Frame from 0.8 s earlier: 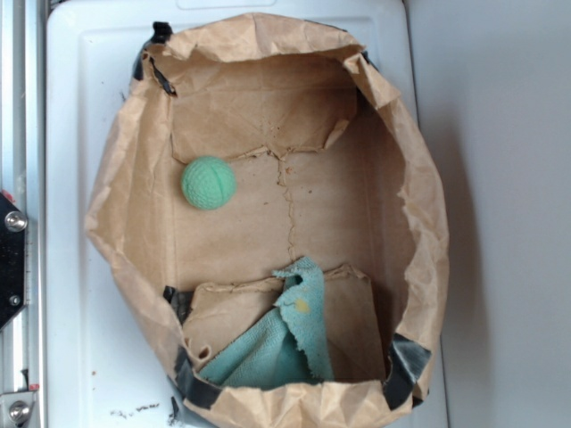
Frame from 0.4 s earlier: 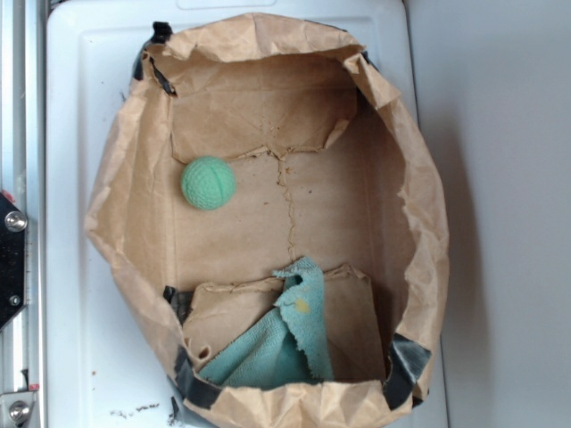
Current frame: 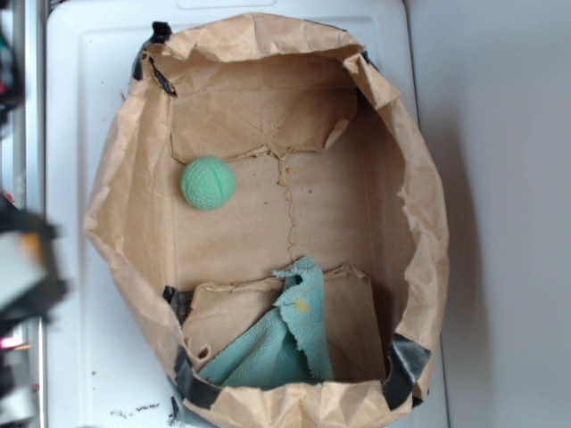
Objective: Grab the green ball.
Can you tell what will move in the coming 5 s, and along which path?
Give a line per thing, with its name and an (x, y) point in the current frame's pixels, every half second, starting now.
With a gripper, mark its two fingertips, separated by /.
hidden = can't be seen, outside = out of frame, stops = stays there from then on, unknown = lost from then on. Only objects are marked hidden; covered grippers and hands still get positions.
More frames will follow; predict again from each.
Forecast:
black robot gripper: outside outside (223, 183)/(223, 285) (229, 153)/(229, 252) (231, 137)/(231, 233) (232, 130)/(232, 225) (236, 128)/(236, 224) (237, 128)/(237, 223) (244, 131)/(244, 225) (244, 131)/(244, 224) (230, 126)/(231, 217)

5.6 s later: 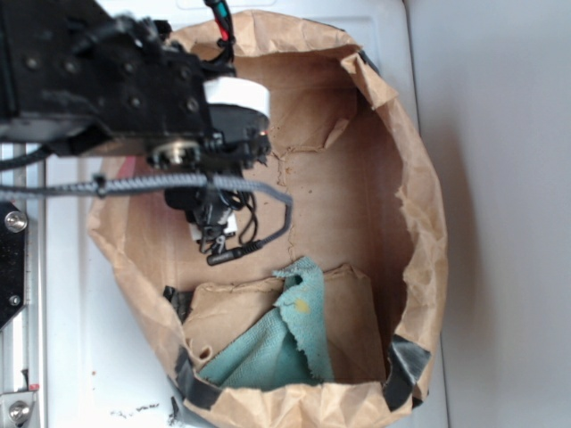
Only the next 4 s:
black robot gripper: (214, 120)/(216, 210) (211, 132)/(210, 218) (209, 143)/(205, 226) (206, 154)/(199, 235) (209, 165)/(201, 235) (216, 175)/(210, 228) (232, 171)/(229, 228) (255, 157)/(254, 217) (278, 143)/(278, 207)

